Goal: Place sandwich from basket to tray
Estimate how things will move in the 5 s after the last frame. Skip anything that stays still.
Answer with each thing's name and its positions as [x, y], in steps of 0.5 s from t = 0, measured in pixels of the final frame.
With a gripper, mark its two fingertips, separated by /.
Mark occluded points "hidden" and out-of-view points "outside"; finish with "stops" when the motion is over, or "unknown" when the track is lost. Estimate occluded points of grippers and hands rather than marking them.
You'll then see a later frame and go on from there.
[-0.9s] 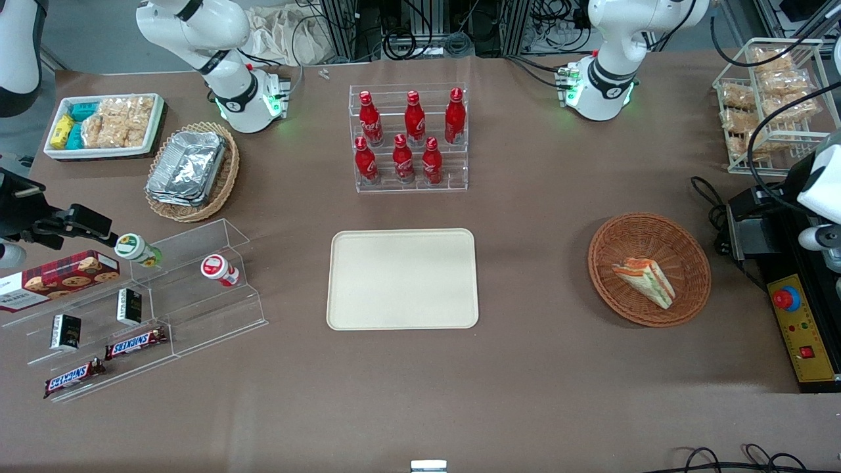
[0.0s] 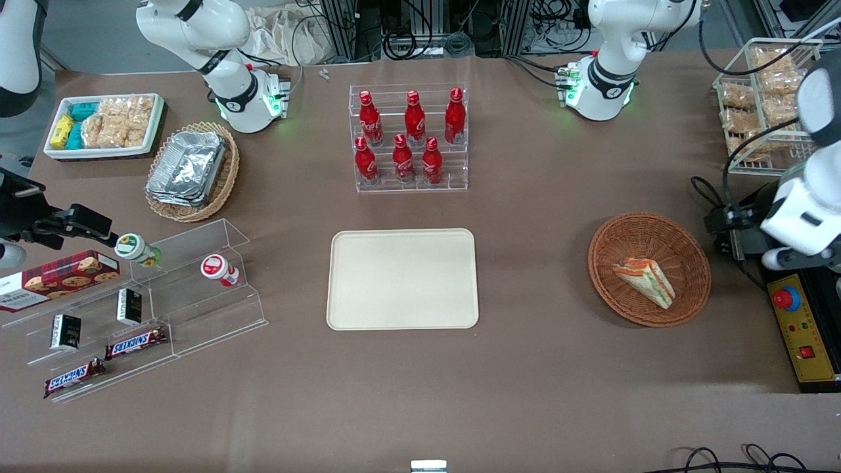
wrapped triangular sandwich: [645, 280] [645, 280] [645, 280] [645, 280] [647, 277] [660, 258] [674, 228] [641, 220] [616, 213] hidden hidden
gripper: [710, 232]/[762, 225] [673, 258]/[714, 247] [659, 278]/[687, 256] [650, 292]/[669, 265] [648, 290]/[661, 270] [670, 265]/[675, 257] [693, 231]/[698, 227] [675, 217]/[681, 214] [593, 212]/[599, 210] [500, 214]/[506, 215] [468, 241]/[474, 241]

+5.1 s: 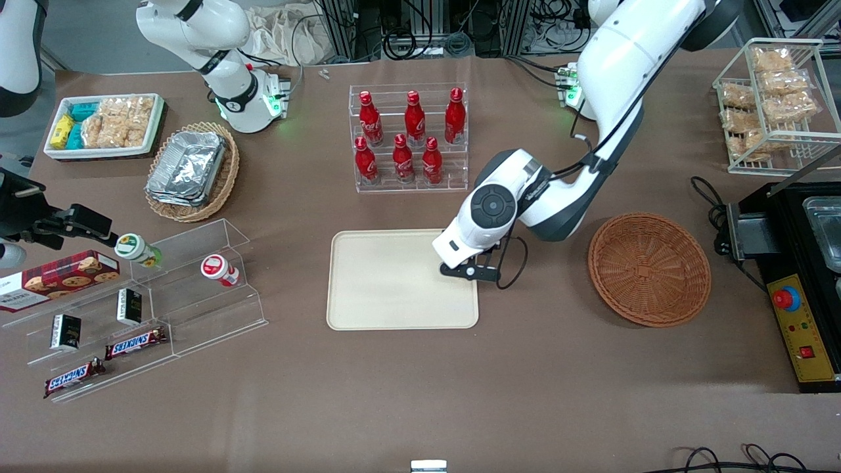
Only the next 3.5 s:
gripper: [462, 247]/[468, 248] [454, 266]/[459, 266] [454, 269]/[477, 269] [523, 244]/[566, 246] [627, 216]/[679, 218] [672, 204]/[727, 200] [690, 205]/[745, 199] [726, 196]/[781, 191]

